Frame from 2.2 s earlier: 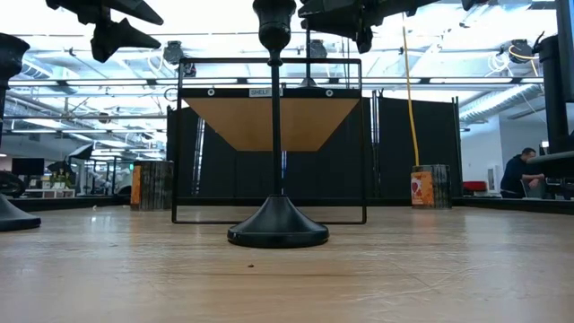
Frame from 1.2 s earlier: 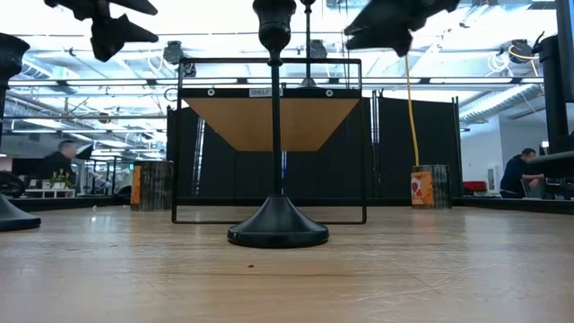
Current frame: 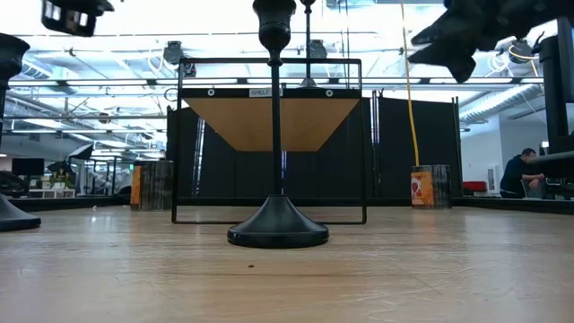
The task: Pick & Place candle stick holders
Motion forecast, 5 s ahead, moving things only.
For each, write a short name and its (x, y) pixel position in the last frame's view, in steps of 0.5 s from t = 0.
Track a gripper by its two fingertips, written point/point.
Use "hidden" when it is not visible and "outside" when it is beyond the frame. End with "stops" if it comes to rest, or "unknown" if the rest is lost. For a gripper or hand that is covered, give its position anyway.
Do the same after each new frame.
black candlestick holder: (7, 134) (7, 134) (7, 134) (7, 134) (7, 134) (7, 134) (7, 134) (7, 134) (7, 134) (7, 134) (11, 93)
robot's left gripper: (111, 12)/outside (16, 25)/(39, 2) outside/(15, 38) outside/(6, 38) outside/(2, 38) outside outside outside outside outside (4, 22)/(4, 20)
robot's right gripper: (412, 33)/(410, 49) (425, 25)/(419, 45) stops

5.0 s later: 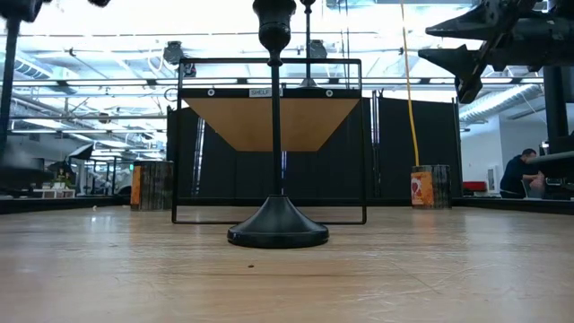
black candlestick holder: (11, 93) (140, 32) (211, 11) (220, 25) (250, 26) (251, 36) (241, 41) (240, 41) (236, 40) stops
robot's left gripper: (4, 22)/(4, 20) outside outside outside outside outside (216, 1)/outside (216, 2)/(217, 0) (215, 2)/outside (215, 5)/outside (213, 0)/outside

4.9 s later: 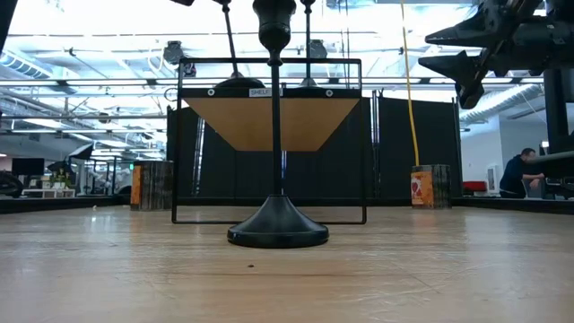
robot's left gripper: (214, 3)/outside outside outside outside outside outside (79, 13)/(78, 6) (58, 14)/(54, 6) outside (66, 3)/outside (65, 27)/(57, 18)
robot's right gripper: (425, 32)/(420, 52) (425, 32)/(420, 52) (425, 32)/(420, 52) (430, 13)/(422, 35) outside outside outside outside outside outside outside

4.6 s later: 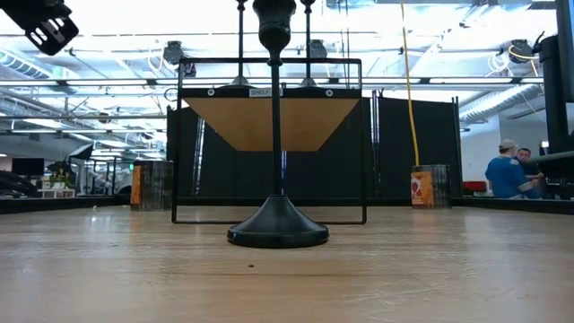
robot's left gripper: (67, 12)/(60, 3) (62, 32)/(54, 24) (59, 41)/(52, 32) (64, 43)/(57, 35) (64, 43)/(57, 35) (67, 45)/(60, 37) (67, 46)/(60, 38) (67, 46)/(60, 38) (69, 48)/(63, 40) (70, 50)/(64, 42) (69, 57)/(63, 50)
robot's right gripper: outside outside outside outside/(316, 4) outside/(319, 21) outside/(317, 22) outside/(316, 39) (301, 24)/(324, 57) (309, 35)/(319, 49) (317, 33)/(317, 33) (321, 30)/(321, 30)

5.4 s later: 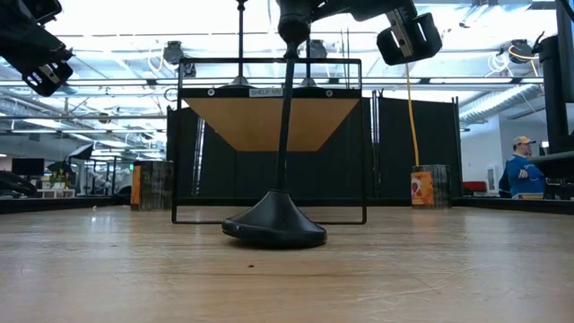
black candlestick holder: (283, 119) (284, 119) (281, 117) (284, 118) (324, 120) (398, 112) (465, 89) (447, 65) (402, 52) (357, 38) (318, 34)
robot's left gripper: (69, 57)/(63, 50) (69, 57)/(62, 49) (69, 57)/(63, 50) (69, 57)/(63, 49) (71, 57)/(65, 50) (72, 57)/(66, 50) (72, 56)/(66, 49) (84, 59)/(80, 52) (95, 61)/(92, 54) stops
robot's right gripper: (320, 16)/(321, 16) (305, 17)/(315, 34) (310, 55)/(319, 66) (333, 75)/(338, 82) (390, 50)/(391, 52) (431, 45)/(432, 46) (473, 22)/(474, 23) (435, 21)/(436, 21) (413, 21)/(413, 22) (380, 6)/(380, 6) (346, 7)/(346, 8)

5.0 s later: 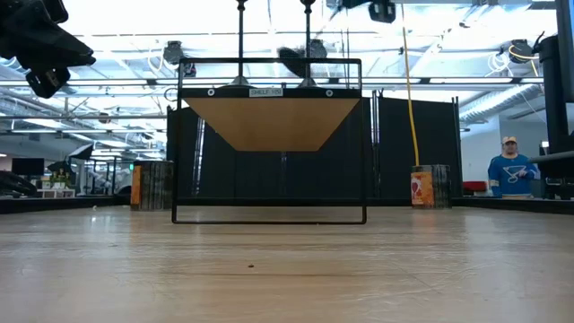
black candlestick holder: (318, 34) (300, 45) (299, 47) (298, 52) (297, 52) (297, 52) (297, 52) (298, 52) (295, 51) stops
robot's right gripper: (346, 7)/(346, 8) (329, 22)/(329, 23) (327, 26)/(327, 27) (328, 29)/(328, 30) (327, 27)/(327, 29) (325, 25)/(325, 29) (316, 22)/(317, 26) (308, 26)/(309, 31) (302, 26)/(302, 26) (300, 25)/(300, 25) (297, 24)/(297, 24)

